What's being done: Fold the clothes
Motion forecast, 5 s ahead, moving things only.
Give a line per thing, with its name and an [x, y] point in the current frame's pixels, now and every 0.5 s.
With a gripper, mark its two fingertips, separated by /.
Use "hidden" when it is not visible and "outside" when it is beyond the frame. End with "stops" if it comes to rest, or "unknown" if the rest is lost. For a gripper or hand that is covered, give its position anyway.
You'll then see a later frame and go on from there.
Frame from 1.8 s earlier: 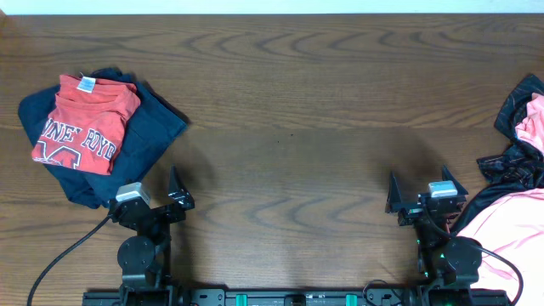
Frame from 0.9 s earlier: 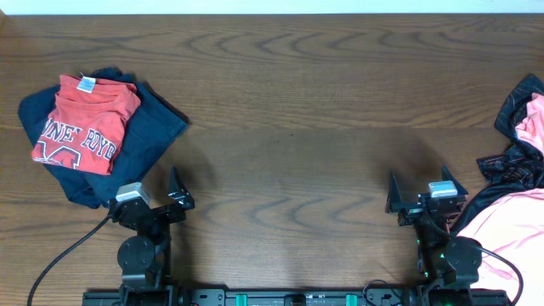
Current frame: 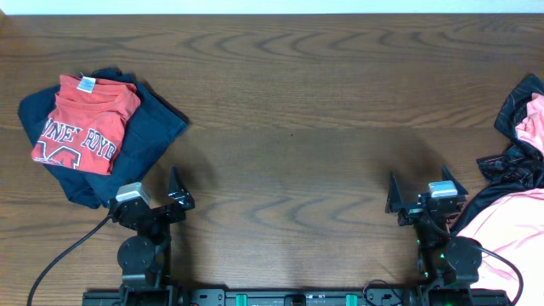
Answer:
pink t-shirt: [515, 223] [515, 223] [515, 223] [515, 223] [515, 223] [515, 223] [515, 223] [514, 199] [485, 159] [437, 143] [420, 142]
black jersey with printed logos: [507, 187] [507, 187] [507, 187] [507, 187] [507, 187] [507, 187] [507, 187] [506, 191] [492, 194] [473, 186] [467, 174]
robot's left gripper: [132, 180]/[174, 168] [137, 180]/[178, 170] [145, 186]/[187, 176] [147, 186]/[189, 175] [147, 186]/[189, 175] [147, 185]/[189, 174] [147, 184]/[189, 173] [147, 181]/[189, 170] [146, 180]/[189, 169] [146, 180]/[189, 169] [148, 169]/[190, 159]
robot's right gripper: [392, 173]/[439, 167] [392, 172]/[439, 169] [397, 183]/[442, 189] [413, 209]/[454, 235] [436, 234]/[463, 272] [454, 243]/[468, 281] [468, 261]/[468, 261] [470, 236]/[470, 236] [466, 105]/[466, 105] [366, 87]/[366, 87] [312, 99]/[335, 92]

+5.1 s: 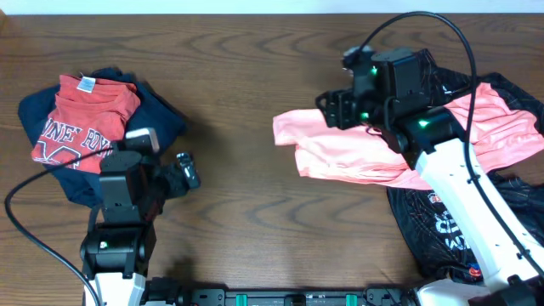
pink t-shirt: [418, 142] [408, 144] [408, 144] [398, 133] [367, 122] [321, 120] [309, 119] [325, 131] [316, 132] stops
black jersey with printed logos: [466, 172] [464, 172] [464, 172] [464, 172] [463, 171] [462, 170] [462, 170] [487, 178] [487, 178] [493, 191] [498, 202]
robot's left gripper: [151, 158]/[193, 150] [233, 141]/[269, 147] [297, 157]/[329, 167] [318, 161]/[319, 161] [259, 60]/[260, 60] [222, 56]/[223, 56] [192, 70]/[193, 70] [201, 106]/[202, 106] [216, 154]/[216, 154] [212, 160]/[213, 159] [190, 158]/[191, 158]
robot's right gripper: [326, 102]/[357, 99] [411, 130]/[453, 145] [420, 145]/[464, 162] [425, 146]/[467, 163] [391, 167]/[407, 167] [373, 176]/[377, 176] [398, 162]/[415, 167] [481, 177]/[497, 199] [431, 125]/[438, 128] [442, 122]/[448, 124] [504, 140]/[522, 163]

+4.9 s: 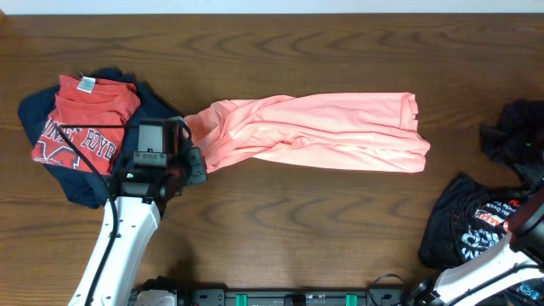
pink t-shirt: [314, 132] [313, 132] [312, 133] [312, 133] [313, 133] [313, 133] [324, 126] [329, 125] [340, 110] [361, 83] [361, 40]
robot's left gripper: [194, 162]/[195, 161] [177, 155]/[178, 154] [176, 155]/[177, 155] [175, 146]/[176, 146] [175, 137]/[176, 137] [175, 137]/[176, 137] [171, 126]/[172, 125] [159, 110]/[160, 110] [164, 102]/[165, 102] [179, 30]/[180, 30] [191, 41]/[192, 41]
robot's right gripper: [507, 149]/[525, 169] [435, 131]/[460, 149] [408, 147]/[427, 156] [437, 122]/[437, 122] [437, 121]/[453, 130] [415, 145]/[415, 145] [460, 93]/[460, 93] [490, 95]/[490, 95] outside outside outside

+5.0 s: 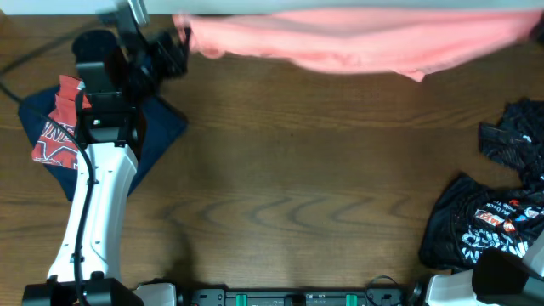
pink t-shirt: [361, 40] [338, 139] [333, 141] stops
robot's left gripper: [191, 41]/[192, 41] [196, 164]/[197, 164] [192, 174]/[193, 174] [192, 161]/[193, 161] [182, 151]/[204, 144] [185, 106]/[212, 102] [195, 102]/[220, 99] [224, 87]/[250, 88] [253, 81]/[277, 83] [280, 76]/[303, 80] [306, 84]/[314, 86]
robot's right gripper: outside [498, 149]/[498, 149] [479, 134]/[479, 134] [456, 135]/[456, 135] [442, 113]/[462, 123] [430, 118]/[449, 127] [435, 85]/[460, 94] [411, 90]/[439, 100] [427, 98]/[427, 98] stops

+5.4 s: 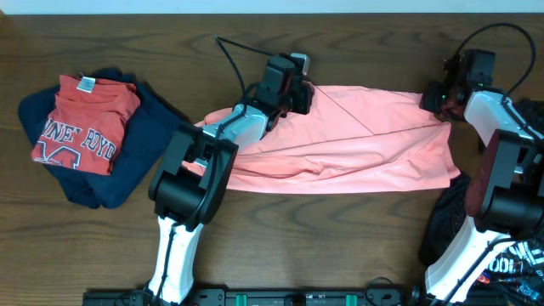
pink t-shirt: [330, 142] [328, 145] [327, 148] [326, 151] [326, 152] [326, 153] stops
robot's left gripper: [306, 88]/[314, 90] [311, 88]/[311, 88] [297, 105]/[297, 105] [293, 134]/[295, 134] [301, 89]/[328, 94] [315, 98]/[322, 99] [307, 113]/[307, 113] [294, 143]/[297, 143] [303, 96]/[327, 101] [320, 127]/[321, 127] [310, 121]/[311, 122]
robot's right gripper: [429, 100]/[429, 100] [429, 104]/[429, 104] [450, 107]/[450, 107] [449, 133]/[449, 133] [449, 135]/[449, 135] [449, 134]/[449, 134] [449, 135]/[449, 135] [456, 146]/[456, 146] stops

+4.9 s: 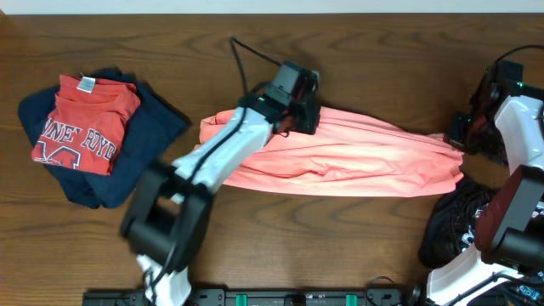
pink t-shirt: [326, 155] [325, 163] [324, 164] [323, 164] [323, 164] [323, 164] [323, 164] [323, 164] [320, 163] [311, 162] [309, 162]
robot's left gripper: [313, 117]/[314, 117] [302, 168]/[305, 169] [288, 177]/[304, 180] [221, 148]/[249, 145] [188, 152]/[220, 144] [199, 154]/[219, 148] [207, 141]/[230, 135] [217, 139]/[225, 137] [209, 140]/[210, 140] [193, 145]/[193, 145] [236, 126]/[237, 126]
robot's right gripper: [457, 148]/[457, 148] [464, 162]/[464, 162] [463, 165]/[470, 168] [444, 167]/[453, 170] [438, 171]/[448, 176] [437, 171]/[448, 176] [437, 171]/[449, 176] [437, 171]/[449, 176] [437, 172]/[448, 176] [433, 172]/[447, 178] [432, 171]/[448, 178]

